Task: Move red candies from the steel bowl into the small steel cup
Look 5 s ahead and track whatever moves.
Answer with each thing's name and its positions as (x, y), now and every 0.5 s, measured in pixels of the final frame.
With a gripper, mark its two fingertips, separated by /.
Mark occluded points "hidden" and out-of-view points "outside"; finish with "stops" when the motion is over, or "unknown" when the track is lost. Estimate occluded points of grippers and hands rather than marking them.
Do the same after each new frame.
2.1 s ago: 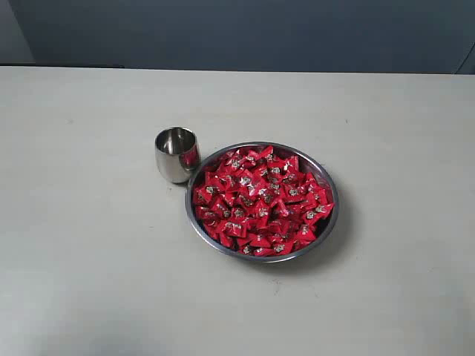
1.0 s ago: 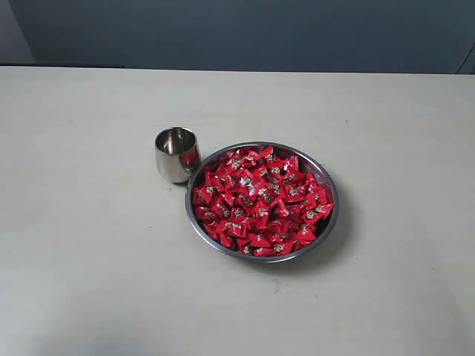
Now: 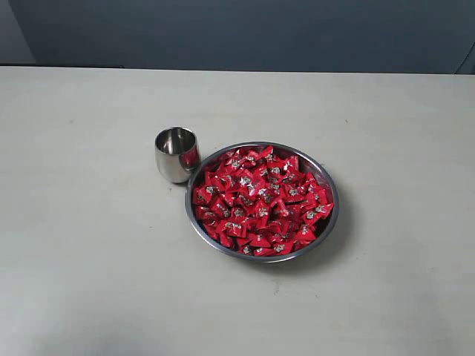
robot's right gripper: outside outside outside outside outside (418, 94)/(418, 94) (327, 143)/(328, 143) (259, 181)/(276, 173) (254, 186)/(269, 176) (242, 197)/(256, 184) (251, 194)/(265, 181)

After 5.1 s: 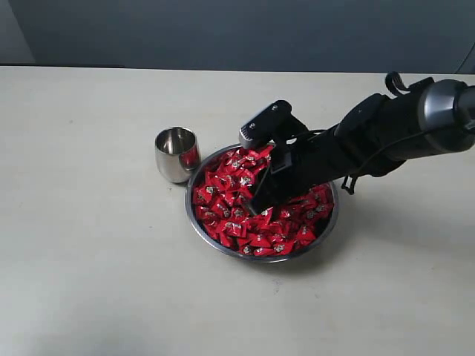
robot's right gripper: (251, 196)/(265, 183) (252, 200)/(266, 187) (256, 195)/(262, 189) (255, 156)/(262, 150) (195, 99)/(202, 94) (154, 124)/(160, 119) (159, 131)/(167, 124) (154, 130)/(169, 117) (144, 71)/(144, 71) (204, 63)/(204, 63) (270, 119)/(270, 119)

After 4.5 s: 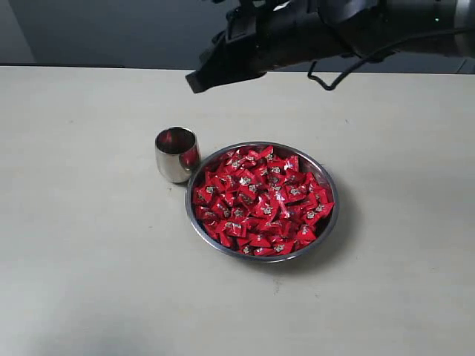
red wrapped candy: (284, 211) (284, 211) (284, 211) (284, 211) (284, 211) (284, 211) (284, 211) (283, 211) (280, 212) (276, 199) (273, 164)
robot's right gripper: (204, 63)/(204, 63) (270, 119)/(270, 119) (319, 164)/(319, 164) (304, 180)/(304, 180) (307, 177)/(307, 177) (294, 214)/(294, 214) (280, 211)/(292, 203) (277, 209)/(293, 200) (273, 213)/(289, 204) (277, 216)/(284, 212) (282, 206)/(282, 206)

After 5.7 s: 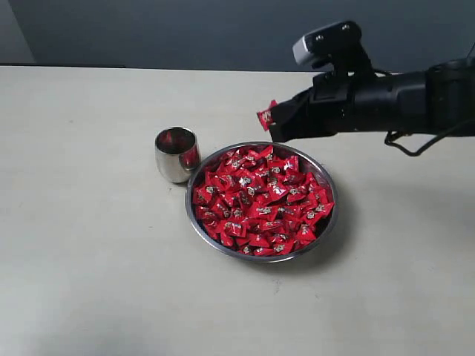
red wrapped candy: (268, 116) (218, 114) (178, 116) (174, 127) (173, 133) hidden hidden hidden hidden hidden hidden
robot's right gripper: (270, 112)/(271, 112) (211, 99)/(211, 99) (176, 117)/(176, 117) (175, 126)/(175, 126) (172, 134)/(180, 129) (175, 129)/(179, 126) (207, 110)/(208, 109) (273, 120)/(273, 120) (307, 134)/(307, 134) (400, 11)/(400, 11) (463, 74)/(463, 74)

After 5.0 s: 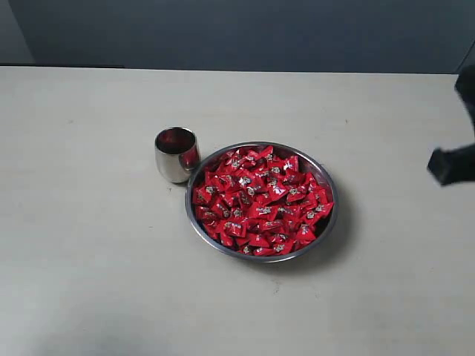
robot's right gripper: (463, 74)/(463, 74) (399, 147)/(399, 147) (319, 157)/(319, 157) (282, 186)/(297, 177) (273, 207)/(289, 201) (272, 210)/(289, 206) (267, 212)/(284, 209) (263, 209)/(281, 207) (258, 214)/(275, 212) (243, 217)/(260, 215) (243, 218)/(259, 213)

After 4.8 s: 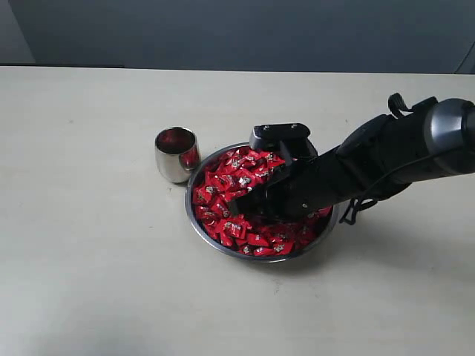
robot's right gripper: (243, 218)/(259, 214) (240, 219)/(255, 213) (231, 199)/(246, 191) (237, 188)/(252, 179) (226, 208)/(240, 199) (233, 207)/(247, 198) (234, 214)/(249, 205) (237, 213)/(247, 207) (230, 178)/(241, 172) (227, 126)/(238, 119) (194, 124)/(203, 115)

